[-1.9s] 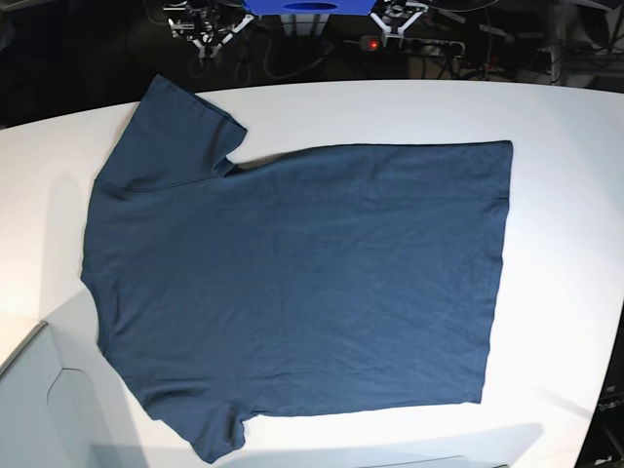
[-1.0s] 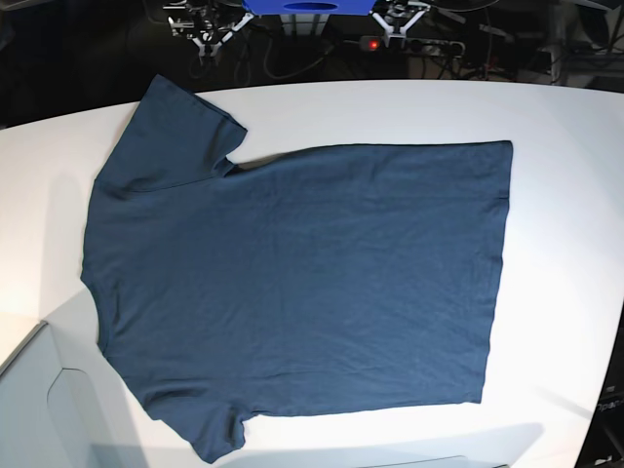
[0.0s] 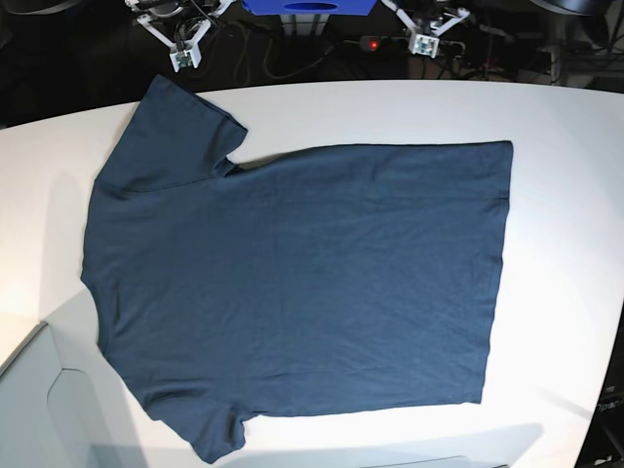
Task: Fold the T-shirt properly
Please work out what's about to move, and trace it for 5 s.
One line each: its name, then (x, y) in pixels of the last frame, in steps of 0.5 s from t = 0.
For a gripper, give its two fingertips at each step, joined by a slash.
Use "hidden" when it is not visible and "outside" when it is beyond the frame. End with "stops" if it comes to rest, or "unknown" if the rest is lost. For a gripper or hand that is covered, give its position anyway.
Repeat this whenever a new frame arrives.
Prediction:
robot's left gripper: (417, 36)/(417, 36) (447, 52)/(447, 52) (508, 91)/(495, 92) (545, 129)/(522, 133) (542, 151)/(518, 160) (524, 147)/(504, 154) (514, 146)/(512, 146) (514, 145)/(512, 146) (514, 145)/(512, 146) (514, 145)/(512, 146) (519, 164)/(518, 164)
robot's right gripper: (195, 41)/(193, 41) (174, 41)/(173, 41) (172, 103)/(171, 103) (168, 169)/(127, 173) (159, 172)/(118, 174) (156, 163)/(116, 166) (155, 164)/(115, 168) (123, 157)/(86, 160) (127, 146)/(91, 149) (113, 154)/(111, 154) (103, 185)/(101, 185)

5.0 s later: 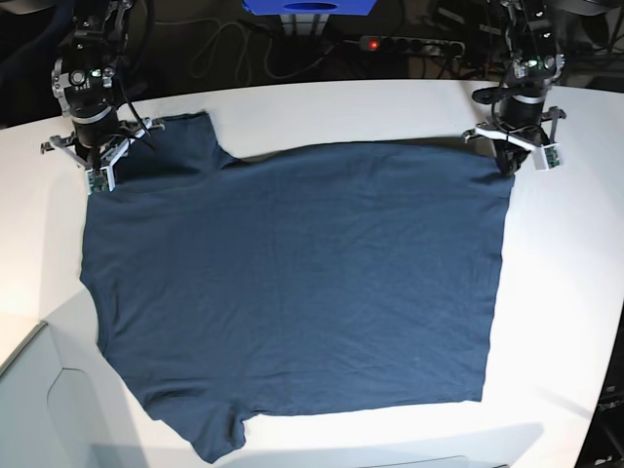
dark blue T-shirt: (282, 278) (286, 302) (288, 319) (288, 328) stops
robot's left gripper: (519, 164)/(518, 164) (528, 218)/(526, 218) (529, 260)/(528, 261) (524, 283)/(523, 284) (520, 296)/(519, 297) (517, 305)/(503, 312) (517, 267)/(497, 276) (518, 245)/(499, 255) (515, 253)/(502, 260) (509, 256)/(508, 257) (508, 251)/(507, 252)
robot's right gripper: (103, 185)/(101, 185) (95, 266)/(94, 266) (105, 309)/(103, 309) (107, 329)/(105, 329) (109, 333)/(108, 333) (113, 332)/(104, 331) (115, 318)/(74, 315) (94, 288)/(54, 283) (73, 267)/(35, 260) (80, 279)/(40, 275) (96, 268)/(67, 264)

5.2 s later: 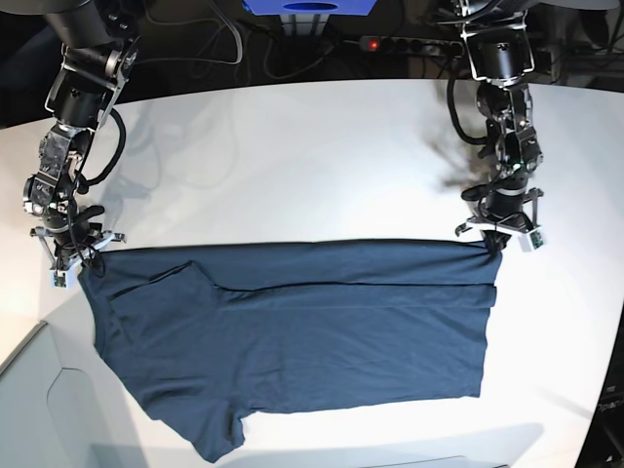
dark blue T-shirt: (286, 330) (280, 327) (283, 346) (280, 320) (282, 276) (284, 233) (287, 218) stops
robot's left gripper: (507, 250)/(507, 250) (517, 266)/(516, 267) (524, 283)/(523, 284) (527, 255)/(525, 256) (527, 195)/(526, 196) (523, 135)/(522, 136) (521, 113)/(520, 113) (529, 116)/(517, 121) (543, 158)/(530, 162) (573, 244)/(549, 257) (543, 291)/(519, 303)
robot's right gripper: (83, 267)/(81, 267) (63, 280)/(60, 280) (63, 345)/(61, 345) (64, 283)/(62, 283) (77, 201)/(75, 201) (76, 158)/(74, 158) (83, 144)/(81, 144) (97, 145)/(66, 147) (79, 158)/(42, 158) (78, 183)/(40, 182) (85, 186)/(47, 185)

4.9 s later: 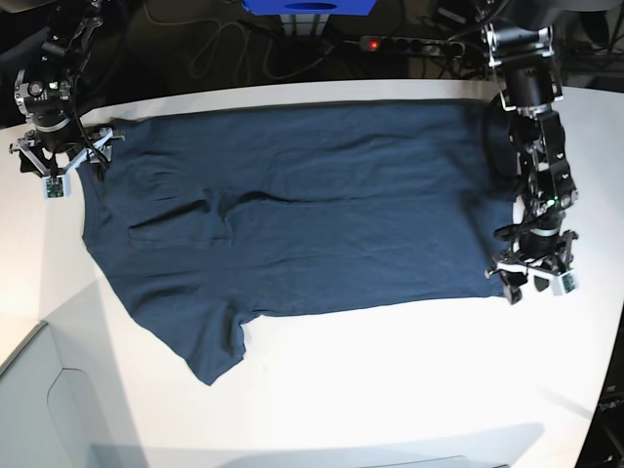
dark blue T-shirt: (288, 216) (288, 216) (288, 216) (288, 216) (288, 216) (288, 216) (288, 216) (288, 216) (289, 215) (290, 214) (290, 203)
robot's left gripper: (550, 287)/(526, 298) (538, 294)/(516, 306) (534, 289)/(512, 300) (527, 292)/(518, 296) (523, 293)/(522, 293) (523, 291)/(522, 291) (523, 290)/(522, 290) (523, 290)/(522, 290) (521, 292)/(520, 292) (522, 293)/(522, 293) (531, 282)/(530, 282)
robot's right gripper: (85, 187)/(48, 187) (85, 186)/(48, 186) (85, 190)/(47, 190) (69, 238)/(30, 237) (110, 291)/(73, 291) (154, 319)/(123, 317) (141, 329)/(109, 325) (145, 318)/(128, 317) (135, 318)/(134, 318) (119, 307)/(117, 307) (93, 289)/(91, 289)

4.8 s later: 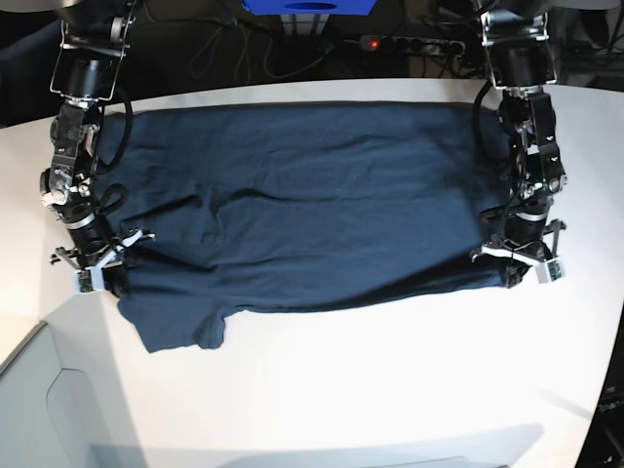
dark blue T-shirt: (290, 212) (292, 191) (291, 183) (288, 174) (286, 173) (285, 171) (279, 171) stops
robot's left gripper: (523, 286)/(522, 286) (533, 272)/(532, 272) (528, 250)/(527, 250) (537, 225)/(536, 225) (531, 214)/(530, 214) (529, 206)/(528, 206) (528, 207)/(527, 207) (527, 204)/(526, 205) (519, 208)/(518, 208) (514, 188)/(514, 188) (514, 186)/(513, 186)
robot's right gripper: (114, 300)/(112, 300) (95, 269)/(93, 269) (98, 254)/(96, 255) (91, 237)/(89, 237) (94, 214)/(91, 215) (97, 204)/(94, 205) (80, 233)/(77, 233) (89, 210)/(77, 211) (85, 235)/(52, 236) (118, 275)/(86, 277) (133, 269)/(103, 269)

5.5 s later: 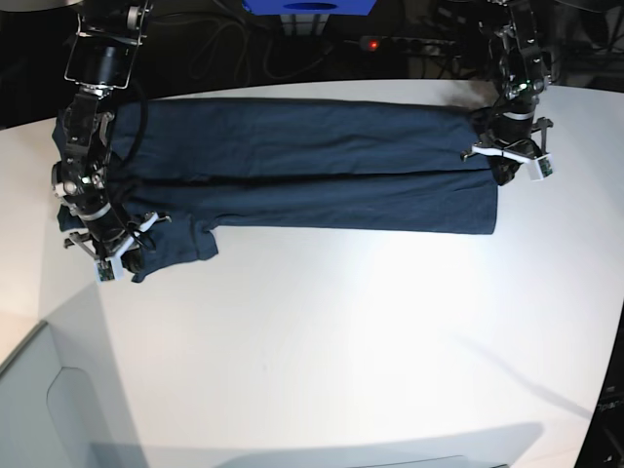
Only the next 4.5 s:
robot's left gripper: (515, 183)/(514, 184) (516, 186)/(515, 186) (516, 190)/(516, 190) (517, 194)/(517, 194) (517, 194)/(517, 194) (518, 193)/(517, 193) (518, 193)/(517, 193) (526, 194)/(513, 199) (523, 180)/(510, 185) (521, 168)/(495, 178)
robot's right gripper: (128, 278)/(126, 278) (100, 233)/(98, 233) (90, 202)/(88, 202) (97, 179)/(95, 179) (76, 205)/(74, 205) (89, 187)/(88, 187) (94, 200)/(61, 199) (128, 173)/(97, 173) (128, 188)/(98, 188) (130, 192)/(100, 192)

